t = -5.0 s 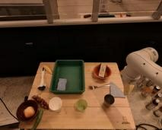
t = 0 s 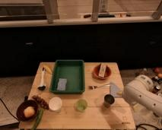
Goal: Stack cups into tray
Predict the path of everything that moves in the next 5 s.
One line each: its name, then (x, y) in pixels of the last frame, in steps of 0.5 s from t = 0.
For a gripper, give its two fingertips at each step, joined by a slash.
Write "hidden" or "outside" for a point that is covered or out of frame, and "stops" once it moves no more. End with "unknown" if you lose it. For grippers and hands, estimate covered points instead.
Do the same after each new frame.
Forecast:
robot's right gripper: (135, 110)/(119, 95) (135, 111)/(118, 97) (136, 113)/(118, 99) (137, 114)/(118, 101) (137, 115)/(118, 103) (136, 116)/(118, 105) (136, 116)/(117, 107) (135, 116)/(116, 107) (133, 116)/(116, 103) (133, 115)/(118, 100) (127, 113)/(113, 98)

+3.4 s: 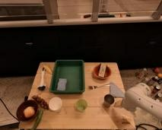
robot's right gripper: (135, 116)/(116, 107) (133, 116)/(116, 104) (133, 115)/(118, 101) (129, 113)/(115, 98) (123, 112)/(110, 97) (121, 109)/(109, 94) (121, 108)/(109, 93) (119, 108)/(106, 93) (114, 107)/(103, 95) (109, 104)/(105, 100) (108, 102)/(107, 101)

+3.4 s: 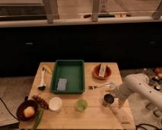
robot's right gripper: (119, 108)/(107, 93) (115, 108)/(103, 94) (109, 104)/(104, 99) (108, 102)/(107, 101) (108, 100)/(107, 99) (107, 99)/(107, 98) (112, 102)/(106, 97) (111, 100)/(108, 97) (114, 99)/(111, 97) (115, 100)/(114, 99) (105, 101)/(103, 100)

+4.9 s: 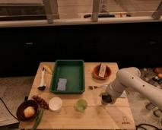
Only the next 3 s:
dark metal cup: (107, 99) (100, 101) (95, 101) (91, 102) (86, 102) (84, 102) (82, 102)
robot's right gripper: (107, 101)/(105, 100) (99, 102)/(97, 101) (95, 103)/(93, 102) (91, 104)/(89, 104) (87, 104)/(85, 104) (84, 104)/(83, 103) (83, 103)/(81, 103)

